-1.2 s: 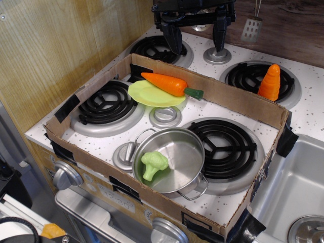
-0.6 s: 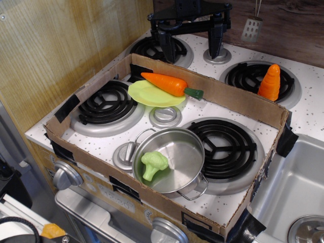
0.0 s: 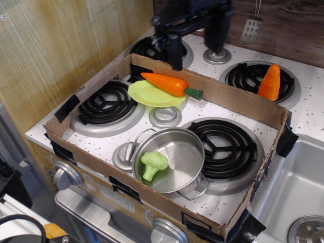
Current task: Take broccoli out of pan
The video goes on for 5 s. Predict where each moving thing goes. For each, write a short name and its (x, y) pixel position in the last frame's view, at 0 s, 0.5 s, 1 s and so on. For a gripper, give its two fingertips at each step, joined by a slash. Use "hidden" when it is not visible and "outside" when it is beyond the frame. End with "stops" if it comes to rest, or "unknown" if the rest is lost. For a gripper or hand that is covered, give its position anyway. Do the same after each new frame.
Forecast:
green toy broccoli: (154, 165) (154, 165) (154, 165) (154, 165) (154, 165) (153, 165) (152, 164) (152, 157) (149, 124) (124, 102) (103, 98)
black robot gripper: (178, 70)/(215, 53) (182, 107)/(205, 80) (173, 134)/(190, 107) (165, 162)/(174, 134) (160, 179)/(168, 152) (155, 186)/(162, 160) (152, 185)/(160, 161) (150, 175)/(158, 154) (143, 140)/(154, 121) (116, 118)/(132, 100) (96, 115)/(115, 95)

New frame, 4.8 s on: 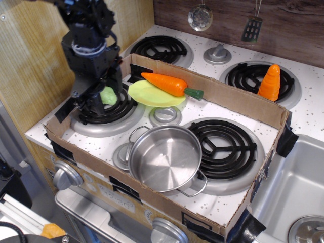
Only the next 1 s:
black robot gripper: (98, 113)/(116, 96) (93, 114)/(113, 92) (89, 102)/(113, 77)

